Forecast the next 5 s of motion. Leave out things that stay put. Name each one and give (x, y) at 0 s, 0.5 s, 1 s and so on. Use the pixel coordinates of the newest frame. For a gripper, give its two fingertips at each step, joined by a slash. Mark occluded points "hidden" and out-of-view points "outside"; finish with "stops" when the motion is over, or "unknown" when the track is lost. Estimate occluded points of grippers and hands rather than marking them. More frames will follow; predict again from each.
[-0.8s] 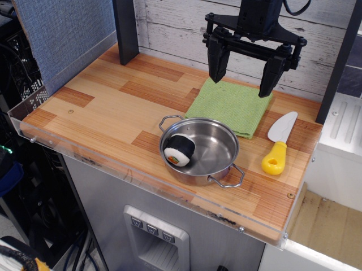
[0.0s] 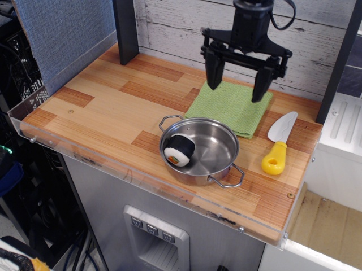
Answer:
green folded cloth: (229, 106) (229, 106) (229, 106) (229, 106) (228, 106) (225, 104) (197, 97) (163, 88) (142, 83) stops
black robot gripper: (213, 89)/(255, 102) (215, 99)/(252, 112) (213, 100)/(248, 112) (208, 102)/(241, 113) (204, 103)/(236, 113) (201, 101)/(233, 112) (174, 93)/(204, 103) (141, 84)/(170, 93) (117, 66)/(147, 74) (108, 48)/(140, 53) (103, 41)/(136, 46)

